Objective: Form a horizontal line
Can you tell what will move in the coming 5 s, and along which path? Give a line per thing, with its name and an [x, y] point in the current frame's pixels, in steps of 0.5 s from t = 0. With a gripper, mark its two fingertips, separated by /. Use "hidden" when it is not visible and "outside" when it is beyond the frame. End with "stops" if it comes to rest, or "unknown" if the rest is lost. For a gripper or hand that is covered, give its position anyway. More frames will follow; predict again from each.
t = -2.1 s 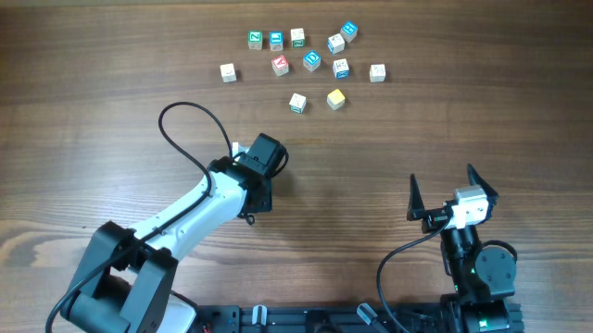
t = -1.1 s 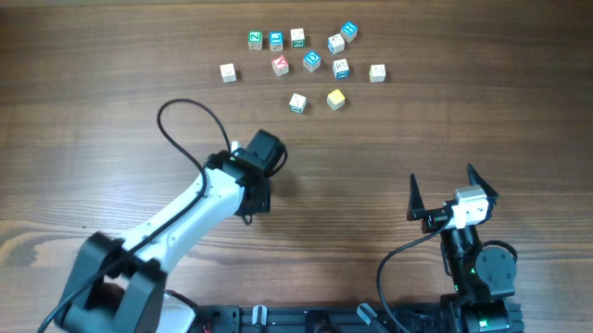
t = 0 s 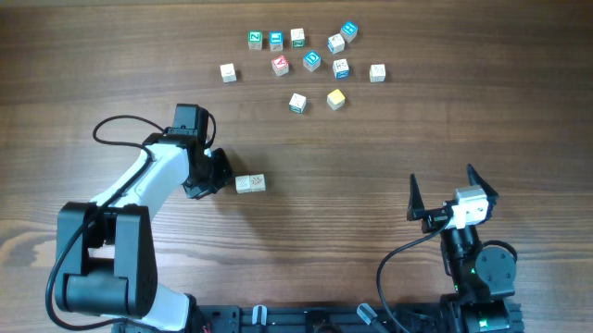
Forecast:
robot's left gripper: [223, 183]/[223, 183] [228, 178]/[228, 178] [233, 176]/[233, 176] [147, 175]/[177, 151] stops
robot's right gripper: [413, 175]/[466, 165] [413, 175]/[466, 165] [413, 175]/[466, 165] [413, 175]/[466, 165] [414, 174]/[467, 163] [424, 120]/[488, 94] [365, 44]/[406, 43] [320, 81]/[354, 83] [327, 91]/[349, 101] [337, 98]/[349, 103] [336, 92]/[354, 94]

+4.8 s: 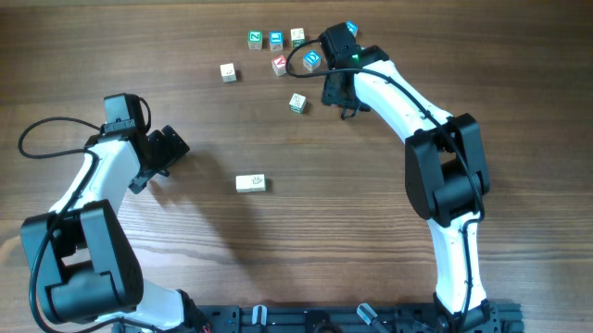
yellow-topped block: hidden hidden hidden [310, 154] [294, 163] [287, 173] [285, 176] [284, 176] [278, 178] [274, 179] [271, 180]
robot's right gripper: [334, 96]/[359, 100] [339, 95]/[354, 97] [343, 107]/[354, 107] [305, 150]/[316, 148] [290, 158]/[301, 157] [276, 174]/[296, 170] [294, 153]/[307, 153] [296, 175]/[297, 175] [288, 172]/[291, 172] [285, 172]/[288, 172] [282, 169]/[285, 169]

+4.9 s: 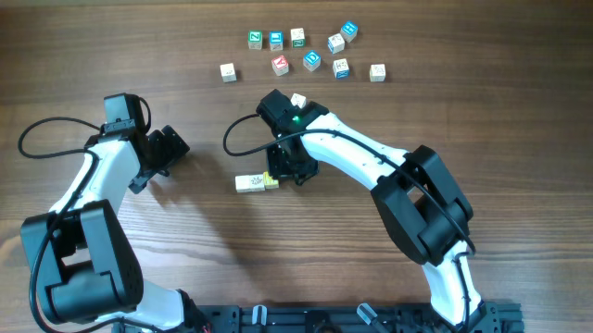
robot's right gripper: [282, 177]/[285, 176] [276, 155]/[276, 155] [272, 164]/[272, 164] [274, 168]/[274, 168] [271, 168]/[271, 168] [270, 169]/[270, 169] [299, 163]/[300, 163] [282, 175]/[283, 175] [293, 119]/[302, 120] [277, 79]/[319, 80] [289, 94]/[315, 95]

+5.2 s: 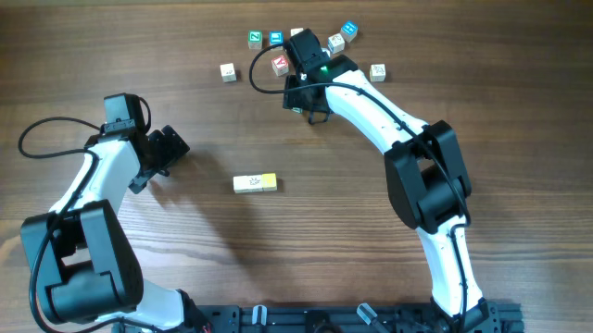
white block with green side: [297, 103] [297, 103] hidden hidden [303, 167] [293, 176] [289, 174] [288, 174] stops
robot's right gripper: [292, 98]/[317, 100] [293, 97]/[312, 101] [293, 100]/[305, 102] [305, 101]/[316, 101] [298, 162]/[309, 161] [290, 173]/[300, 173] [281, 161]/[299, 161] [306, 163]/[307, 163] [299, 165]/[299, 165] [295, 173]/[295, 173] [291, 151]/[291, 151]

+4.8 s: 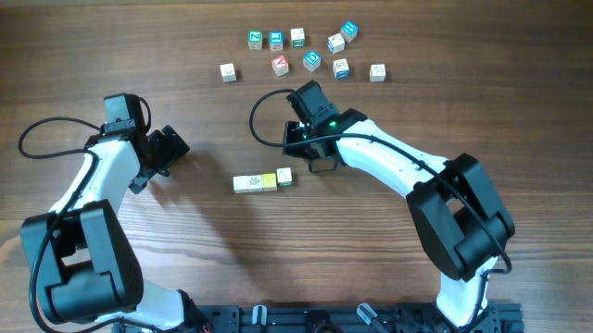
robot's right gripper: [292, 145]/[292, 145] [285, 159]/[285, 159] [286, 158]/[286, 158] [284, 166]/[284, 166] [283, 161]/[283, 161] [298, 171]/[298, 171] [293, 171]/[293, 171] [308, 127]/[345, 134] [319, 117]/[357, 126] stops

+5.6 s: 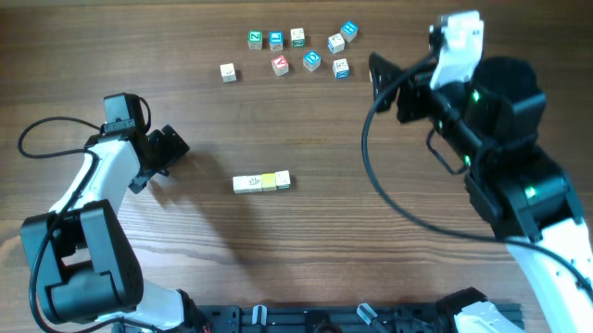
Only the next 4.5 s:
robot's left gripper: [146, 176]/[179, 149] [146, 176]/[179, 149] [146, 177]/[179, 150] [146, 176]/[179, 149] [143, 170]/[176, 143] [91, 135]/[133, 102] [101, 136]/[141, 104] [101, 135]/[141, 104] [142, 114]/[143, 113] [189, 41]/[236, 31]
robot's right gripper: [370, 58]/[428, 45] [374, 151]/[420, 130] [386, 188]/[431, 171] [392, 184]/[441, 166] stops

